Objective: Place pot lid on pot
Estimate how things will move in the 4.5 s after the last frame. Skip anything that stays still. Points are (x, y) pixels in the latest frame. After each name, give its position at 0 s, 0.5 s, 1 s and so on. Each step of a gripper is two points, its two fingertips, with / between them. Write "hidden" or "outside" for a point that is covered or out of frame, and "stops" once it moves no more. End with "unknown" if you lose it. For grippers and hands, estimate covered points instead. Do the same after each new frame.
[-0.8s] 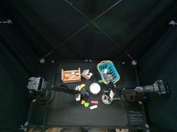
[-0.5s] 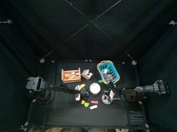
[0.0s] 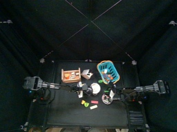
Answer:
glass pot lid: (88, 91) (94, 88) stops
robot's left gripper: (87, 89)/(87, 94) (93, 84)/(93, 88) (95, 84)/(95, 89) stops

